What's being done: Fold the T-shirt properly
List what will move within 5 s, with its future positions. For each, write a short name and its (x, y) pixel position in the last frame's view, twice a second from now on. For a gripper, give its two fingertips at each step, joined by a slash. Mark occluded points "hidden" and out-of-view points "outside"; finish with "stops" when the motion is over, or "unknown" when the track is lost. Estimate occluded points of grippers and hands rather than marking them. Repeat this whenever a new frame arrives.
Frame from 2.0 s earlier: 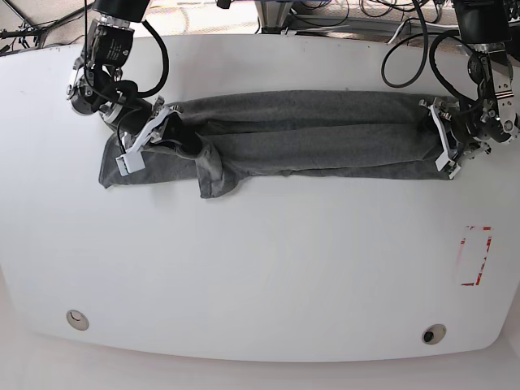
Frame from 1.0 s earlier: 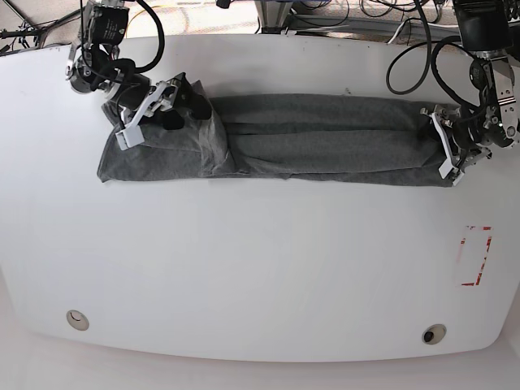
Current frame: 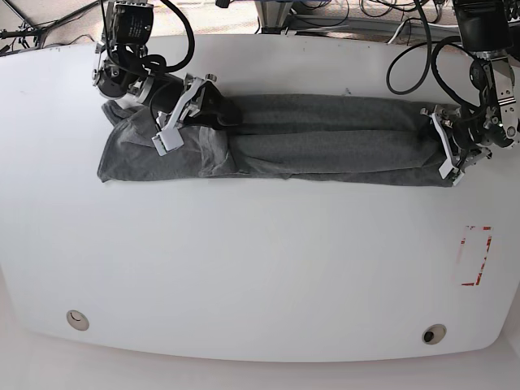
dark grey T-shirt: (276, 139) (276, 139) (276, 139) (273, 140) (263, 142) stops
robot's left gripper: (434, 143)/(417, 133) (434, 143)/(417, 133) (434, 143)/(417, 133) (429, 149)/(412, 140) (414, 157)/(397, 149) (455, 182)/(437, 176) (462, 163)/(441, 160) (454, 156)/(432, 154) (439, 158)/(417, 157) (422, 148)/(420, 148) (426, 152)/(423, 151)
robot's right gripper: (237, 123)/(230, 127) (204, 129)/(196, 132) (162, 139)/(153, 142) (139, 150)/(129, 153) (157, 145)/(148, 147) stops

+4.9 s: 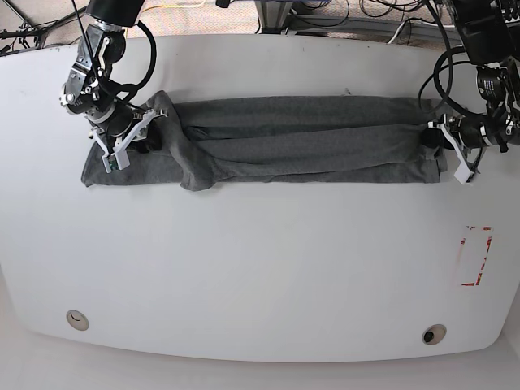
dark grey T-shirt: (266, 141) (252, 144) (236, 144) (228, 144) (222, 144) (220, 144) stops
robot's left gripper: (426, 148)/(424, 147) (379, 158)/(377, 155) (323, 148)/(321, 145) (308, 155)/(305, 152) (278, 151)/(276, 147) (267, 154)/(265, 151) (260, 171)/(243, 146) (266, 202)/(247, 176) (328, 169)/(327, 167) (336, 147)/(334, 146) (335, 149)/(333, 148)
robot's right gripper: (157, 147)/(148, 148) (158, 147)/(149, 149) (161, 148)/(153, 149) (162, 148)/(153, 150) (162, 148)/(153, 150) (162, 148)/(154, 150) (162, 148)/(154, 150) (161, 146)/(152, 148) (160, 176)/(135, 182) (116, 176)/(76, 166) (95, 164)/(68, 148)

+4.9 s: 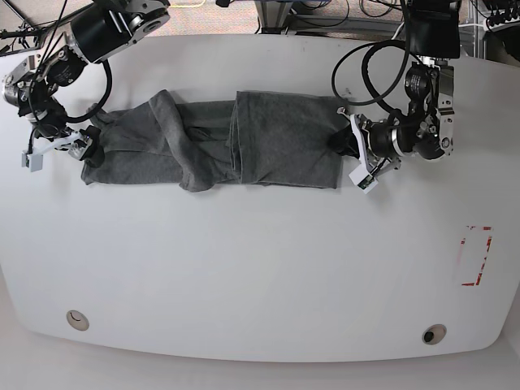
dark grey T-shirt: (218, 141) (217, 141) (216, 141) (215, 141) (201, 161) (201, 167) (206, 167) (211, 167) stops
robot's left gripper: (334, 149)/(332, 148) (336, 149)/(334, 148) (336, 150)/(334, 149) (333, 156)/(331, 154) (302, 176)/(300, 175) (284, 171)/(282, 169) (270, 162)/(268, 161) (269, 161)/(267, 159) (269, 162)/(262, 156) (271, 161)/(261, 155) (313, 196)/(302, 189)
robot's right gripper: (97, 166)/(68, 151) (112, 160)/(87, 143) (134, 163)/(117, 155) (114, 155)/(112, 154) (109, 172)/(106, 173) (141, 181)/(138, 182) (198, 192)/(194, 194) (237, 185)/(217, 195) (259, 180)/(220, 204) (216, 190)/(177, 204) (198, 180)/(160, 193)

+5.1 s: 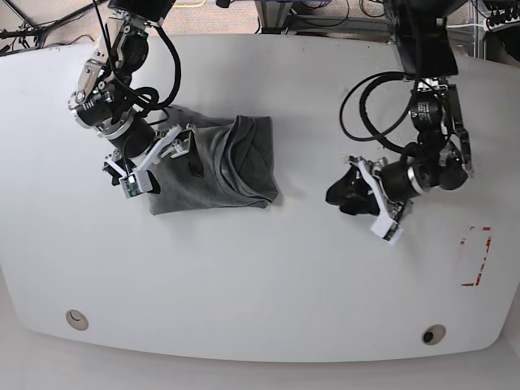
dark grey T-shirt: (211, 163) (211, 163) (212, 163) (214, 165) (222, 168) (234, 167) (242, 166) (242, 166) (242, 163) (246, 162) (252, 161)
robot's left gripper: (333, 210)/(321, 202) (269, 191)/(261, 177) (236, 143)/(233, 136) (257, 148)/(253, 142) (266, 173)/(262, 168) (296, 204)/(292, 199) (311, 245)/(307, 240) (278, 173)/(273, 168) (274, 142)/(270, 136) (292, 148)/(288, 143) (316, 169)/(311, 164)
robot's right gripper: (197, 179)/(159, 191) (156, 208)/(152, 209) (161, 209)/(155, 210) (170, 196)/(165, 196) (174, 174)/(169, 175) (196, 146)/(191, 147) (186, 155)/(180, 157) (182, 156)/(176, 158) (187, 143)/(182, 144) (186, 139)/(181, 140) (195, 137)/(190, 138)

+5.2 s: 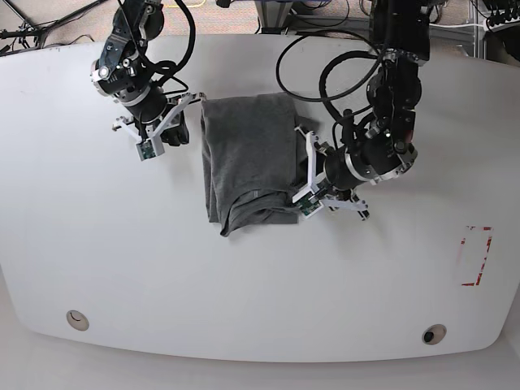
dark grey T-shirt: (253, 161) (267, 167) (281, 173) (295, 180) (393, 186) (483, 161) (515, 148) (515, 145) stops
robot's left gripper: (301, 197)/(295, 190) (251, 217)/(220, 201) (243, 174)/(218, 158) (284, 183)/(260, 167) (389, 186)/(367, 170) (482, 159)/(462, 144) (516, 147)/(496, 133) (496, 178)/(476, 160) (442, 206)/(421, 194) (410, 143)/(387, 138) (390, 45)/(368, 37)
robot's right gripper: (186, 142)/(180, 144) (176, 143)/(171, 145) (178, 140)/(172, 141) (178, 143)/(172, 145) (178, 147)/(172, 149) (180, 148)/(174, 149) (188, 143)/(183, 144) (178, 157)/(173, 159) (159, 170)/(153, 171) (166, 118)/(160, 119) (171, 48)/(165, 49)

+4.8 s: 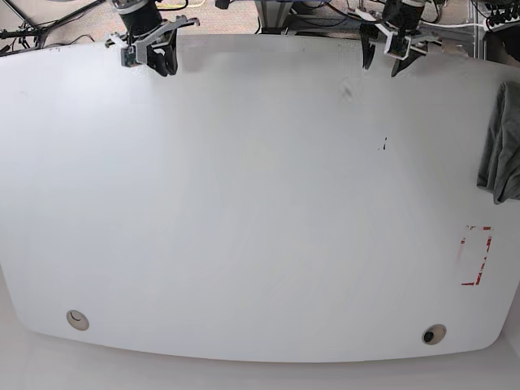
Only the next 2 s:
robot's left gripper: (392, 82)/(369, 75) (387, 15)/(366, 7) outside (377, 1)/outside (366, 11)/(350, 8)
robot's right gripper: (170, 79)/(164, 80) (177, 9)/(172, 9) outside outside (192, 5)/(188, 4)

